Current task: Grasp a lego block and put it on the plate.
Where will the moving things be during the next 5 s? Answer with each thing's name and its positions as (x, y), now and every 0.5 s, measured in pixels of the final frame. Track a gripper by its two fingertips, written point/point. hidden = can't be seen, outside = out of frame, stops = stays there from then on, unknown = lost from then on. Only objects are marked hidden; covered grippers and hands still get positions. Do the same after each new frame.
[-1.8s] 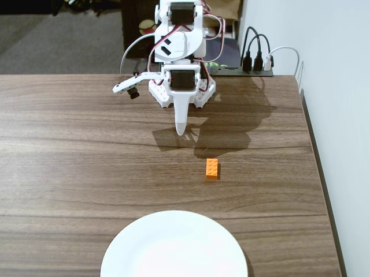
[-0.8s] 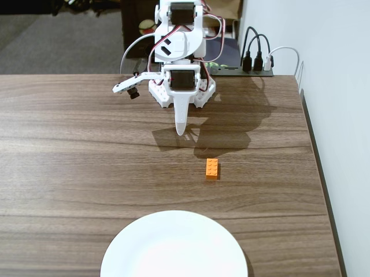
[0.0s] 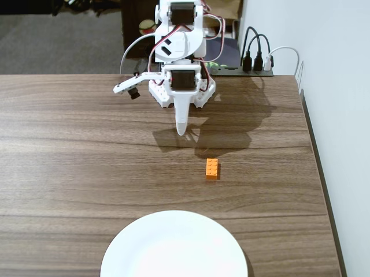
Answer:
gripper: (181, 134)/(181, 134) (182, 134)/(182, 134) (183, 137)/(183, 137) (184, 143)/(184, 143) (191, 146)/(191, 146) (204, 147)/(204, 147) (198, 140)/(199, 140) (196, 146)/(209, 146) (200, 157)/(224, 157) (200, 167)/(223, 168) (199, 170)/(214, 170)

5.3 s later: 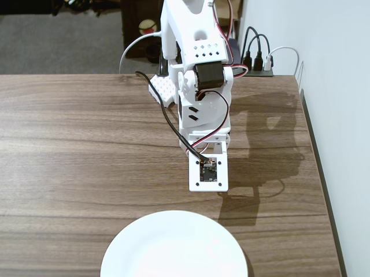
orange lego block: hidden hidden hidden (183, 178) (175, 213) (176, 238) (179, 247) stops
gripper: (200, 171)/(208, 172) (200, 173)/(207, 173) (200, 163)/(208, 163) (177, 176)/(185, 176) (173, 220)/(181, 221) (175, 242)/(183, 245) (177, 243)/(191, 248) (188, 203)/(197, 206) (191, 165)/(191, 166) (192, 144)/(192, 144) (185, 139)/(185, 139)

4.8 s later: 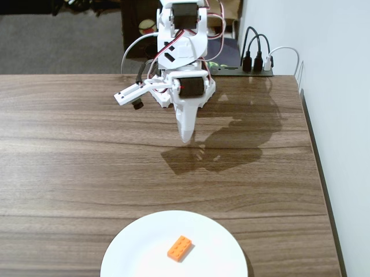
gripper: (185, 142)/(185, 142) (183, 136)/(183, 136) stops

